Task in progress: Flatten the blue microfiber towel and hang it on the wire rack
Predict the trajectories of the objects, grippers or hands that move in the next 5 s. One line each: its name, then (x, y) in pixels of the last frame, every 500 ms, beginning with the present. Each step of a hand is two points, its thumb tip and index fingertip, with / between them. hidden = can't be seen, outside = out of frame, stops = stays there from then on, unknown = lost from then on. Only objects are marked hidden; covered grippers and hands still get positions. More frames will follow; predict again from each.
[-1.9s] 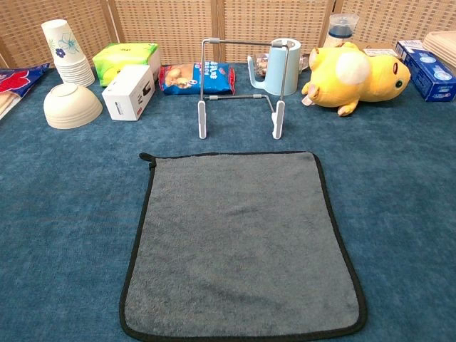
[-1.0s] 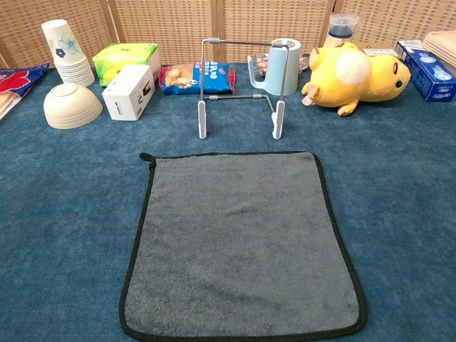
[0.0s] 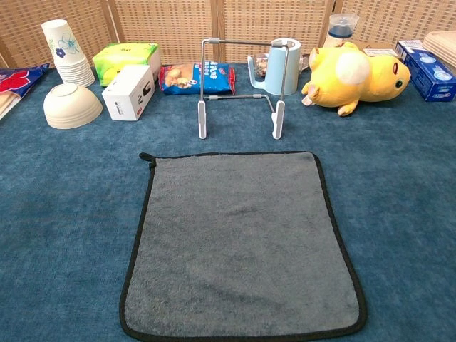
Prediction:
left robot hand: outside outside (72, 255)/(110, 192) (148, 310)/(182, 242) (201, 336)/(231, 269) (222, 341)/(251, 283) (234, 341)/(264, 286) (242, 341)/(270, 284) (240, 322)/(267, 276) (229, 295)/(261, 264) (232, 292)/(243, 278)

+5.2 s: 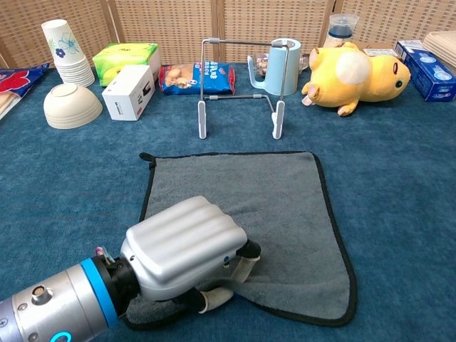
blue and gray microfiber towel: (239, 239) (236, 234) (236, 226) (236, 213) (235, 201) (235, 194) (235, 191) stops
left robot hand: (232, 291)/(237, 282) (228, 276)/(226, 264) (229, 246)/(227, 234) (225, 205)/(223, 194) (223, 178)/(220, 169) (225, 167)/(222, 158) (229, 163)/(227, 155) (231, 164)/(229, 156) (232, 164)/(231, 156) (232, 165)/(243, 141) (230, 163)/(254, 120)

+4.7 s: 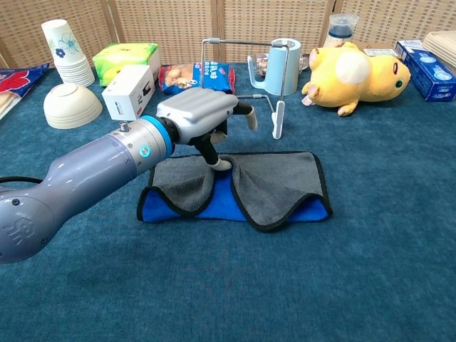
left robot hand: (231, 166)/(254, 128) (229, 161)/(254, 113) (219, 159)/(247, 108) (183, 185)/(217, 138) (157, 207)/(197, 163) (173, 211)/(211, 169) (183, 201)/(193, 186) (178, 190)/(183, 179) (175, 174)/(177, 166) (172, 165)/(172, 156) (169, 160)/(170, 149)

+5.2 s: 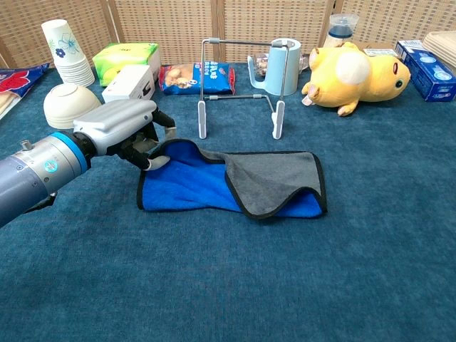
left robot hand: (169, 158)/(170, 145) (167, 165)/(177, 139) (164, 155)/(182, 112) (150, 151)/(171, 98) (87, 155)/(112, 98) (0, 157)/(29, 96) outside outside outside outside outside
right robot hand: outside outside outside outside outside (455, 157)/(448, 101) (385, 204)/(360, 176) (350, 214)/(326, 186) (324, 211)/(298, 186) (302, 201)/(284, 183) (296, 203)/(308, 193)

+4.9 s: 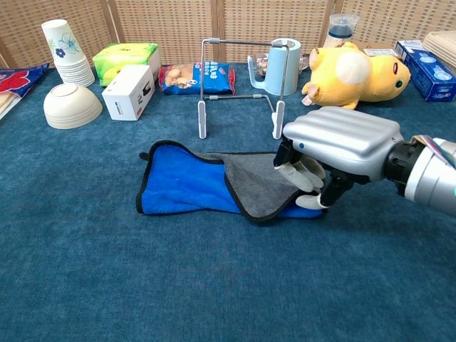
right robot hand: (297, 201)/(310, 190) (293, 213)/(300, 204) (287, 209)/(294, 202) (283, 203)/(288, 200) (284, 201)/(271, 193) (284, 204)/(250, 182) (286, 194)/(240, 162) (287, 194)/(234, 160) (287, 195)/(246, 173) (291, 200)/(259, 185) (296, 204)/(260, 188)

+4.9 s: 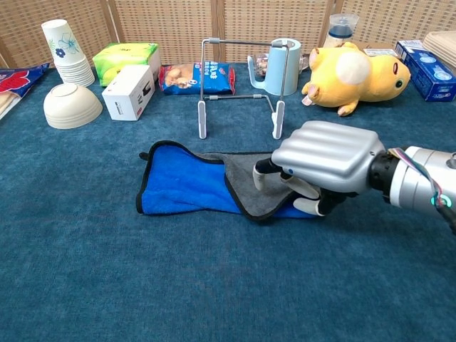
right robot hand: (294, 203)/(259, 188) (302, 205)/(261, 185) (295, 203)/(250, 180) (292, 201)/(258, 186) (295, 191)/(280, 190) (310, 175)/(297, 172) (338, 167)/(308, 155) (373, 177)/(311, 118) (346, 199)/(289, 146) (319, 210)/(267, 163) (300, 213)/(251, 169)

